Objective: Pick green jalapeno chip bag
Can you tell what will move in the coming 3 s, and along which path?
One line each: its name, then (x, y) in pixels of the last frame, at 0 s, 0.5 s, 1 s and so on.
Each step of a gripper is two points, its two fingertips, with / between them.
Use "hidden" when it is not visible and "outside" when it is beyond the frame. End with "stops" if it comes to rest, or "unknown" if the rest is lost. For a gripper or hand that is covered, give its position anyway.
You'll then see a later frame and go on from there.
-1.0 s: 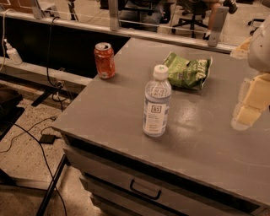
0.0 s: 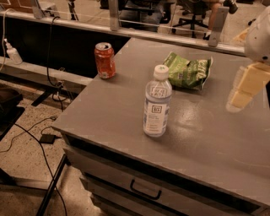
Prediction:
green jalapeno chip bag: (187, 72) (187, 72) (187, 72) (186, 72) (182, 72) (184, 66) (196, 50)
robot gripper: (232, 109)/(232, 42) (220, 92)/(223, 34) (204, 86)/(208, 38) (190, 88)/(195, 52) (179, 84)/(182, 65) (182, 74)/(183, 63) (196, 57)/(197, 45)

